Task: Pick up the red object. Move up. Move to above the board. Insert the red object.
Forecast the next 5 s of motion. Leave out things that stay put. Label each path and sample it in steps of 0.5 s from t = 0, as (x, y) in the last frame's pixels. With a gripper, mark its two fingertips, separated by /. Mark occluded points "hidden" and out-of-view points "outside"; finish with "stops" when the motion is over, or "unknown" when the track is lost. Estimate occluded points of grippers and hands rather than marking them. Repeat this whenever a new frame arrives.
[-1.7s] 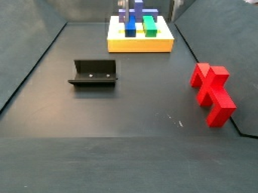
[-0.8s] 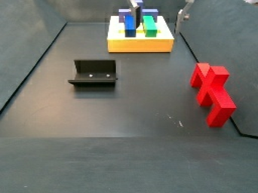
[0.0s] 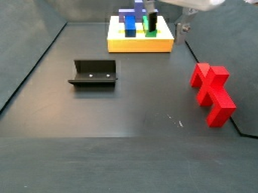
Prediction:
red three-legged block: (212, 93) (212, 93) (212, 93) (212, 93) (212, 93) (212, 93) (211, 92) (211, 91) (210, 90) (217, 75) (236, 36)
gripper: (151, 30)/(177, 41) (171, 37)/(190, 52) (198, 48)/(214, 66) (211, 60)/(227, 81) (206, 67)/(220, 88) (208, 69)/(223, 90) (210, 74)/(217, 84) (210, 73)/(217, 83) (212, 73)/(219, 83) (216, 57)/(224, 66) (244, 1)/(256, 6)

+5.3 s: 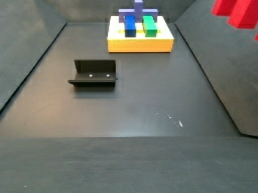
red three-legged block: (248, 8) hidden hidden hidden hidden hidden (141, 0) (143, 3) (142, 7) (141, 10) (142, 11)
gripper: outside outside outside outside outside outside outside outside outside outside/(146, 0) (135, 0)/(146, 1)

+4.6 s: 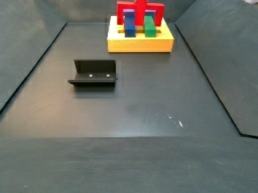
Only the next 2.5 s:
red three-legged block: (140, 10) (142, 11) (143, 13) (141, 17) (141, 20) (141, 24)
gripper: (135, 0)/(146, 1) (136, 0)/(147, 1) (138, 1)/(148, 2) (135, 6)/(145, 7) (135, 9)/(146, 9) (135, 14)/(145, 14)

